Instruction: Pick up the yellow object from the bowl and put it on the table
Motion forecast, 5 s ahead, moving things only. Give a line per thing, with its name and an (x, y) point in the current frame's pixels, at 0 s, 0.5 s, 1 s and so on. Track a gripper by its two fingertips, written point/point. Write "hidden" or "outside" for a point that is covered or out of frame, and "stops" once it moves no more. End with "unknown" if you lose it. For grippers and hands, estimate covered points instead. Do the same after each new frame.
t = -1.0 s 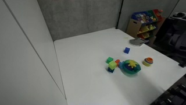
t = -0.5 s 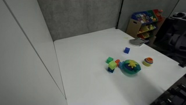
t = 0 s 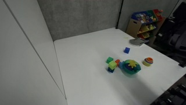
yellow star toy: (132, 64) (132, 64) (132, 64) (132, 64) (132, 64) (132, 63) (133, 57) (134, 49) (134, 53) (131, 58) (131, 58)
gripper: (167, 36)/(158, 40) (149, 42)/(140, 45) (140, 51)/(133, 54) (139, 58)/(132, 61) (136, 62)/(131, 64) (133, 61)/(132, 61) (134, 54)/(133, 54) (137, 45)/(136, 45) (141, 44)/(137, 45) (148, 37)/(139, 39) (163, 28)/(153, 31)

